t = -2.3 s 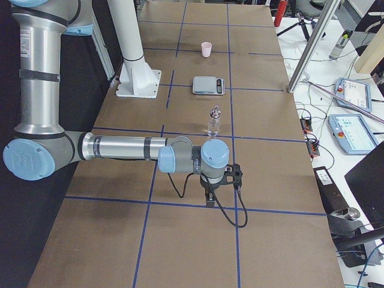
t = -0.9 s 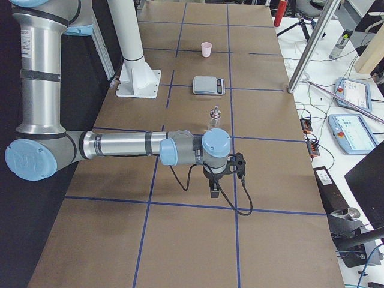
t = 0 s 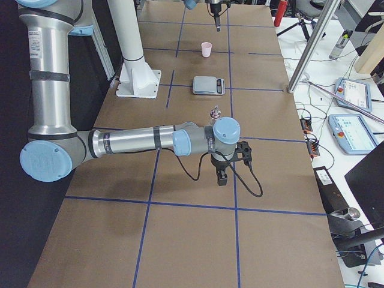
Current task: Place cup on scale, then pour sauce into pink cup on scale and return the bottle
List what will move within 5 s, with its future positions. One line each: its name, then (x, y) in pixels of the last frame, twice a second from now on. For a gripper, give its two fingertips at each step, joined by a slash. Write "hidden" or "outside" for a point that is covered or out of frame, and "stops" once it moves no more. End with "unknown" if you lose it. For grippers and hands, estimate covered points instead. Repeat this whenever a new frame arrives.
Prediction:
robot's left gripper: (218, 28)/(219, 32) (213, 33)/(215, 38) (212, 35)/(213, 40) (209, 39)/(210, 45) (207, 39)/(208, 45) (205, 41)/(206, 47) (204, 43)/(205, 48) (205, 46)/(205, 48) (204, 45)/(204, 46) (207, 42)/(207, 42) (212, 47)/(212, 47)

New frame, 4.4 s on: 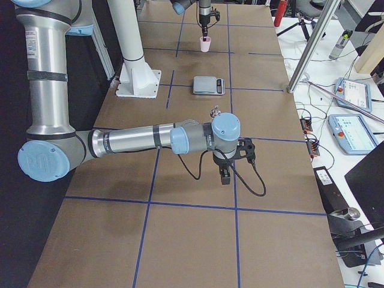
pink cup: (205, 44) (210, 51) (214, 58) (212, 65) (211, 72) (210, 76) (210, 77) (209, 77) hidden hidden hidden
robot's left gripper: (205, 42)/(205, 42) (210, 44)/(210, 44) (213, 60)/(213, 60) (210, 72)/(210, 72) (208, 74)/(208, 74) (208, 73)/(208, 74) (206, 69)/(209, 74) (204, 53)/(207, 59) (208, 38)/(211, 44) (208, 31)/(210, 37) (208, 29)/(210, 34)
robot's right gripper: (221, 160)/(224, 180) (221, 160)/(224, 180) (221, 159)/(224, 179) (221, 159)/(224, 179) (222, 159)/(225, 179) (223, 158)/(226, 178) (223, 158)/(227, 178) (219, 145)/(222, 165) (207, 110)/(209, 127) (197, 90)/(195, 104) (192, 92)/(189, 103)

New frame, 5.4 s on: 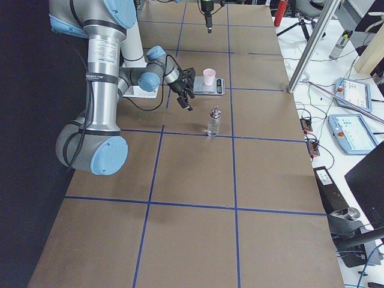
clear glass sauce bottle: (214, 122) (214, 122) (214, 122) (214, 122) (214, 122) (214, 122) (214, 122) (214, 122) (214, 122) (216, 119) (218, 112)
robot's left gripper: (208, 28)/(210, 34) (209, 27)/(210, 33) (209, 27)/(210, 33) (211, 25)/(210, 32) (214, 20)/(212, 28) (215, 19)/(213, 26) stops
robot's right gripper: (193, 99)/(191, 110) (197, 112)/(197, 125) (203, 114)/(203, 126) (204, 115)/(205, 127) (205, 115)/(206, 127) (209, 116)/(211, 127) (212, 119)/(215, 130) (214, 118)/(217, 129) (215, 119)/(218, 130) (217, 120)/(219, 128) (221, 109)/(224, 118)

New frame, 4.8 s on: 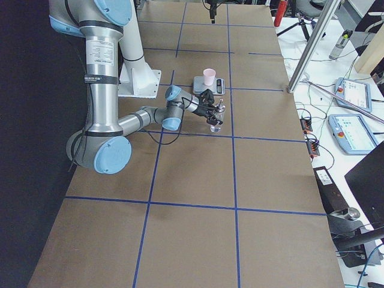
clear glass sauce bottle: (217, 118) (219, 104) (222, 98) (225, 93) (223, 89) (221, 85) (221, 84) (221, 83) (222, 81) stops
robot's left gripper: (216, 17)/(214, 24) (215, 16)/(214, 24) (216, 15)/(214, 23) (219, 9)/(217, 17) (223, 0)/(219, 9) outside/(222, 4) outside/(222, 1) outside stops
robot's right gripper: (220, 115)/(222, 123) (221, 102)/(225, 109) (223, 94)/(227, 101) (227, 92)/(232, 96) (226, 89)/(231, 89) (222, 88)/(226, 85) (223, 87)/(227, 83) (223, 84)/(227, 79) (223, 83)/(227, 77) (224, 83)/(227, 74) (224, 83)/(226, 73)

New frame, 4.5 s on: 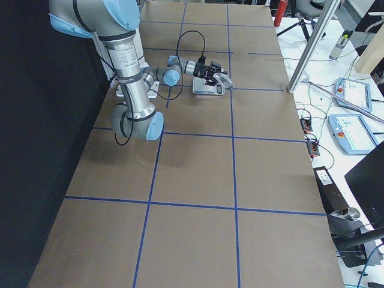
clear glass sauce bottle: (222, 79) (222, 78) (222, 78) (221, 78) (221, 79) (221, 81) (220, 81) (219, 90) (219, 98) (218, 107) (219, 115)
robot's right gripper: (224, 83)/(227, 74) (224, 83)/(226, 73) (224, 83)/(226, 73) (224, 82)/(226, 72) (223, 82)/(226, 73) (222, 83)/(225, 75) (221, 80)/(224, 77) (221, 77)/(224, 79) (222, 91)/(224, 95) (221, 105)/(221, 111) (222, 115)/(221, 122)

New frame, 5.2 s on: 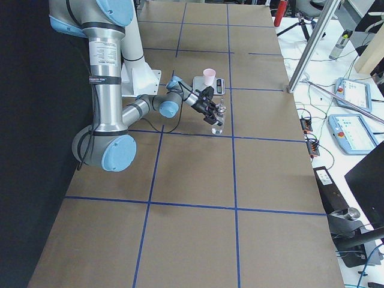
clear glass sauce bottle: (219, 119) (218, 121) (217, 123) (217, 124) (217, 124) (216, 125) stops
robot's right gripper: (223, 117)/(222, 125) (221, 119)/(220, 127) (221, 121)/(219, 129) (220, 122)/(218, 130) (220, 123)/(218, 130) (220, 124)/(218, 132) (220, 123)/(218, 132) (220, 121)/(217, 132) (218, 122)/(215, 133) (213, 121)/(211, 132) (204, 119)/(201, 130)

